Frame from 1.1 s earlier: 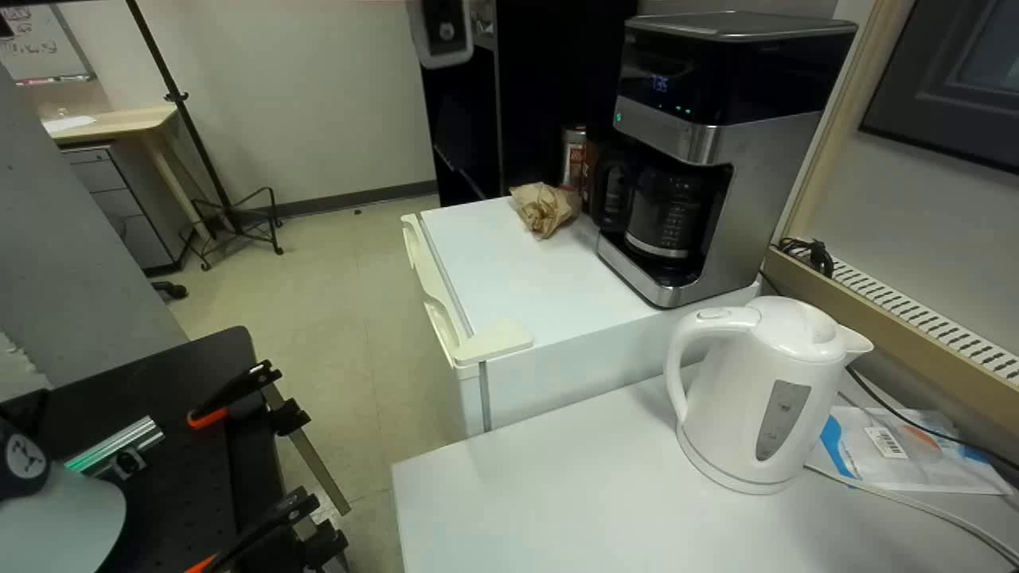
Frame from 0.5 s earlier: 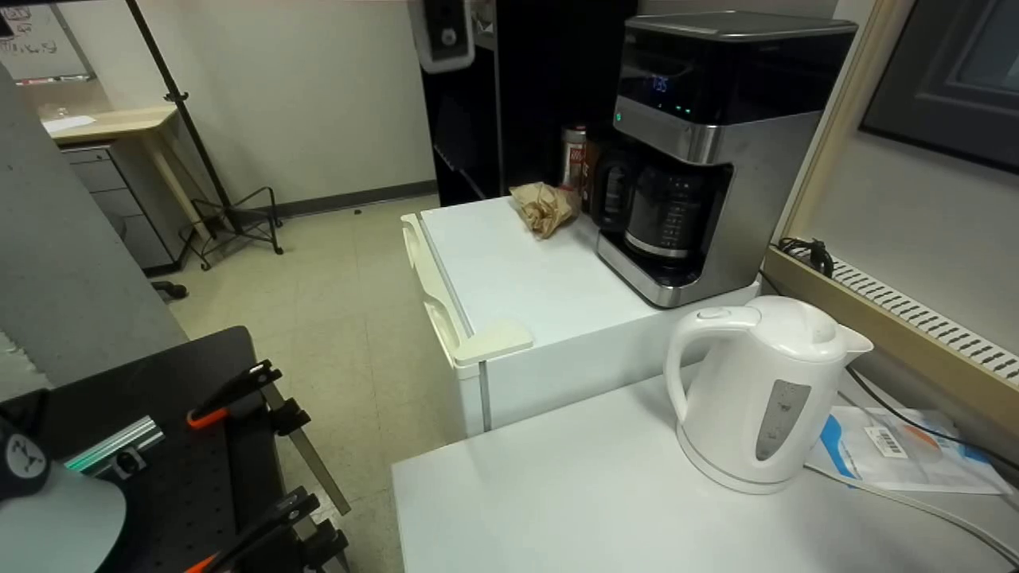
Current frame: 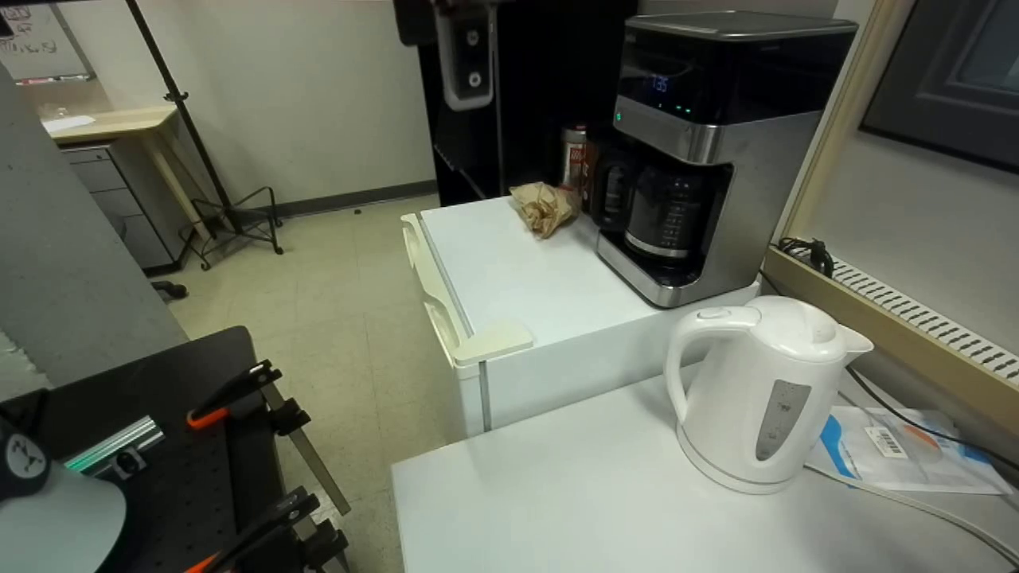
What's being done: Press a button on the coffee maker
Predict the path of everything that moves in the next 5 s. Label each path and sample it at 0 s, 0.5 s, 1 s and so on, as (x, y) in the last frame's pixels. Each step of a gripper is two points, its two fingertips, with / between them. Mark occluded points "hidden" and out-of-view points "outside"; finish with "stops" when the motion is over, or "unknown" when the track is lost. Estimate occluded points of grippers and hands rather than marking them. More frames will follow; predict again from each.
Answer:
gripper: (467, 107)/(423, 52) (521, 117)/(484, 107) (559, 140)/(558, 140) (607, 146)/(606, 146) (623, 131)/(622, 131) (642, 129)/(642, 130) (660, 130)/(659, 131) (677, 133)/(676, 133) (678, 136)/(677, 136) (670, 137)/(669, 138) (643, 126)/(643, 126)

